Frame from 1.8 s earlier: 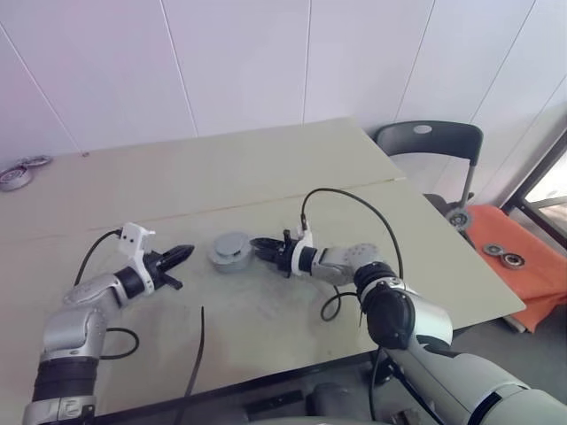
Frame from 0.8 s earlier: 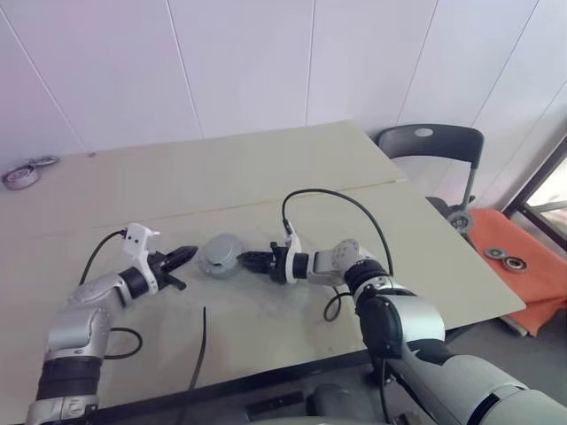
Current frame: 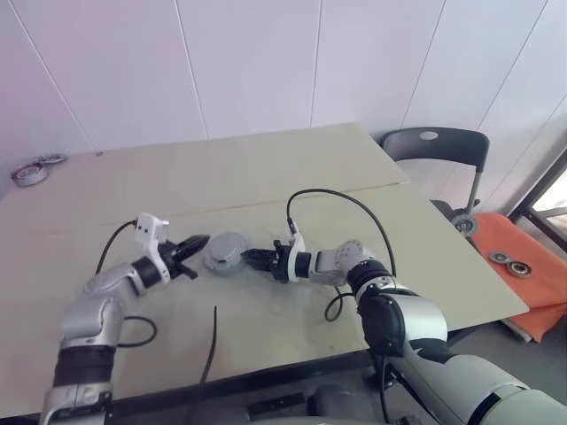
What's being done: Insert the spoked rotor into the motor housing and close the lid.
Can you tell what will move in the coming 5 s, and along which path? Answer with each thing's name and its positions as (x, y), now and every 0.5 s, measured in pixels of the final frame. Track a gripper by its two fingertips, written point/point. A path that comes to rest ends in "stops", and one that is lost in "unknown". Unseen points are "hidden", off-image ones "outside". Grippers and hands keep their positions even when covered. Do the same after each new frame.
left gripper: (210, 236)/(207, 241) (224, 231)/(221, 236) (234, 241)/(231, 246) (240, 243)/(236, 248) (241, 243)/(237, 249) (241, 245)/(237, 250) (242, 247)/(238, 251) (243, 248)/(240, 253) (242, 248)/(238, 253) (230, 239)/(227, 244) (229, 240)/(226, 245)

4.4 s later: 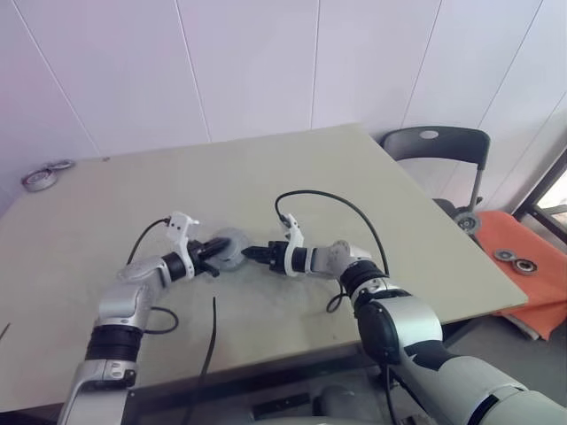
left gripper: (230, 239)/(228, 243) (229, 240)/(227, 245) (229, 243)/(226, 247) (229, 242)/(227, 246) (231, 239)/(229, 243) (222, 242)/(220, 246) (220, 240)/(217, 244) (220, 240)/(217, 244) (219, 239)/(216, 243) stops

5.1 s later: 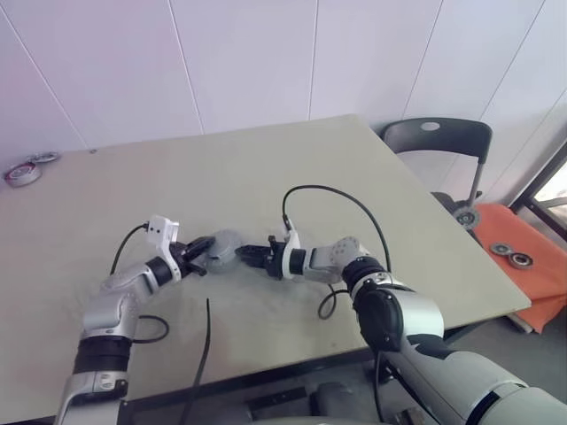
grey motor housing with lid: (222, 251) (219, 251) (219, 250) (220, 249) (223, 249) (225, 249) (231, 247) (232, 246) (233, 244) (228, 240) (226, 238)
left gripper: (215, 237)/(213, 242) (215, 238)/(213, 243) (216, 239)/(213, 243) (216, 240)/(214, 245) (216, 240)/(214, 245) (217, 241)/(214, 245) (212, 246)/(209, 251) (194, 241)/(191, 246) (193, 243)/(191, 247) (198, 243)/(195, 248) (199, 242)/(196, 246)
right gripper: (235, 251)/(241, 259) (230, 251)/(238, 260) (231, 248)/(239, 257) (232, 243)/(239, 251) (228, 246)/(238, 256) (218, 261)/(232, 273) (223, 254)/(237, 268) (226, 251)/(238, 264) (227, 248)/(239, 262) (226, 241)/(238, 256) (225, 236)/(237, 251)

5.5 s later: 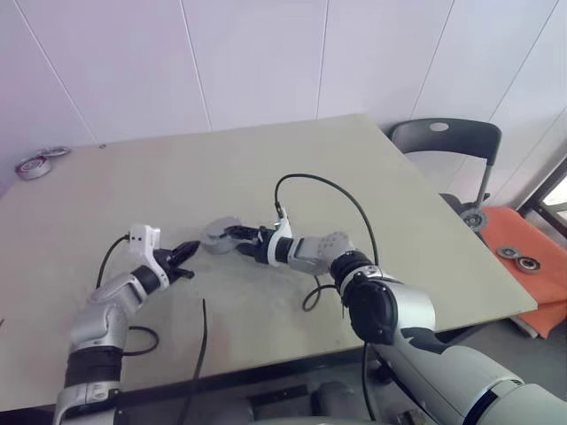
left gripper: (200, 241)/(198, 245) (200, 241)/(197, 245) (200, 242)/(198, 246) (203, 239)/(200, 244) (199, 221)/(197, 226) (208, 213)/(206, 218) (217, 212)/(214, 218) (221, 212)/(218, 218) (221, 213)/(219, 219) (222, 213)/(220, 219) (219, 208)/(216, 212)
right gripper: (224, 230)/(236, 247) (228, 225)/(238, 242) (233, 230)/(246, 247) (227, 236)/(241, 251) (230, 234)/(243, 249) (232, 232)/(245, 247) (234, 232)/(248, 248) (236, 232)/(248, 246) (238, 233)/(247, 243) (240, 233)/(249, 243) (235, 235)/(244, 245)

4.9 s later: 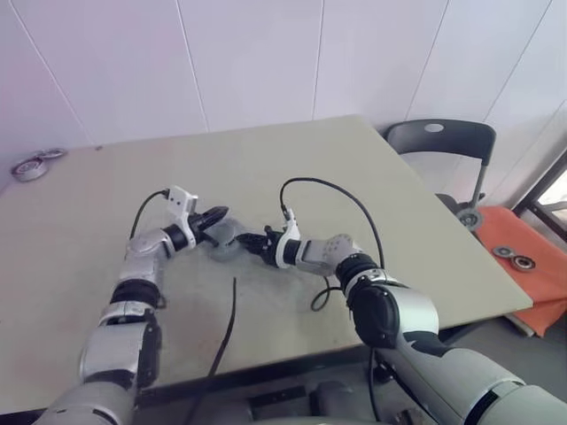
grey motor housing with lid: (224, 239) (217, 228) (216, 229) (215, 235) (218, 236) (218, 237) (219, 238) (222, 238) (221, 237) (211, 225) (212, 223)
left gripper: (228, 208)/(225, 212) (183, 207)/(181, 212) (136, 208)/(135, 213) (149, 246)/(151, 251) (127, 236)/(157, 252) (155, 259)/(164, 283) (137, 240)/(157, 241) (184, 245)/(183, 251) (187, 235)/(183, 251) (184, 230)/(183, 248) (198, 216)/(198, 236)
right gripper: (236, 237)/(245, 247) (232, 225)/(240, 237) (231, 226)/(238, 238) (229, 230)/(237, 243) (231, 230)/(239, 243) (231, 233)/(239, 244) (231, 233)/(240, 244) (235, 232)/(244, 244) (234, 232)/(242, 243) (229, 220)/(237, 233) (228, 218)/(236, 231)

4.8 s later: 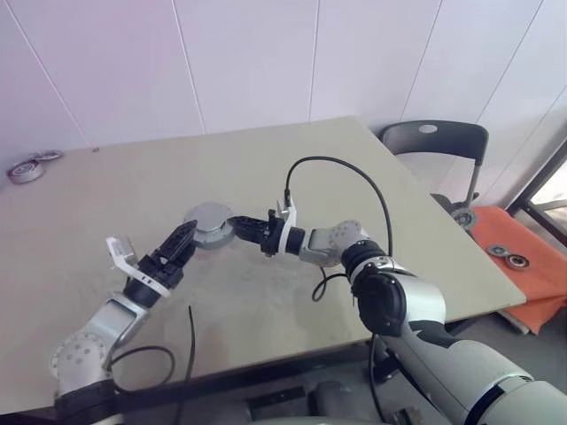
left gripper: (197, 220)/(196, 240) (201, 208)/(201, 231) (198, 228)/(197, 241) (202, 223)/(199, 241) (203, 217)/(201, 237) (204, 211)/(202, 231) (207, 212)/(205, 231) (207, 211)/(204, 229) (207, 208)/(204, 226) (205, 203)/(202, 221) (202, 201)/(200, 220)

